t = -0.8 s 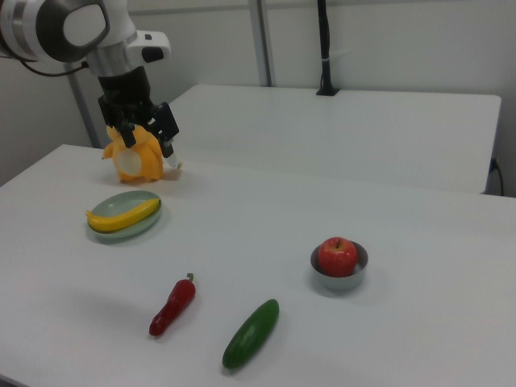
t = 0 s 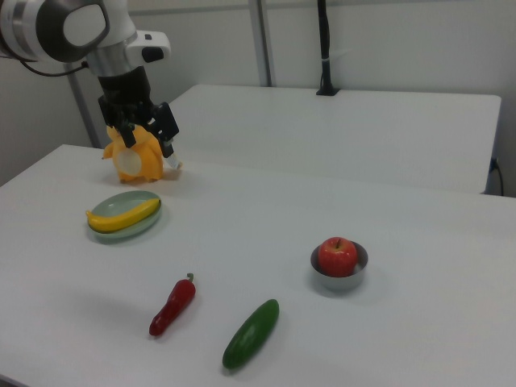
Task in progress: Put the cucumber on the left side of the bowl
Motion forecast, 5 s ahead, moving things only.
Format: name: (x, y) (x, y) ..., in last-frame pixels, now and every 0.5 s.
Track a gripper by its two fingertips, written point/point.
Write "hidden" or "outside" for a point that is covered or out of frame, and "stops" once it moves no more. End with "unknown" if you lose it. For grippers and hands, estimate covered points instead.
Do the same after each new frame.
green cucumber: (252, 334) (252, 334) (252, 334) (252, 334) (252, 334) (252, 334) (252, 333) (253, 330) (255, 327) (254, 285) (256, 233)
gripper: (168, 155)/(134, 147) (168, 156)/(134, 148) (174, 172)/(134, 168) (208, 187)/(167, 182) (265, 223)/(222, 213) (282, 287)/(241, 274) (281, 320)/(241, 306) (277, 346)/(240, 332) (269, 348)/(248, 342) (262, 299)/(241, 293) (266, 226)/(246, 220)

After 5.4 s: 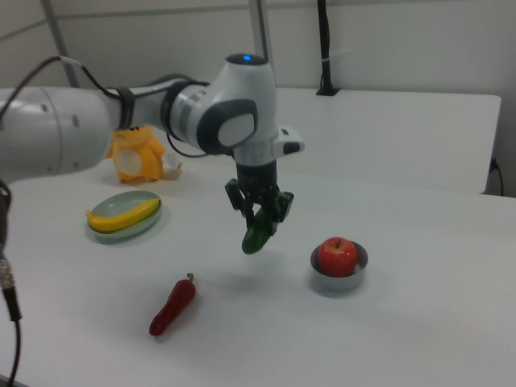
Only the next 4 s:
green cucumber: (263, 225) (271, 240) (280, 256) stops
gripper: (273, 233)/(253, 227) (284, 255)/(266, 250) (291, 264)/(273, 259) (301, 260)/(266, 250) (284, 218)/(250, 205) (235, 167)/(206, 148) (161, 148)/(139, 128) (139, 160)/(114, 147) (148, 161)/(114, 153)

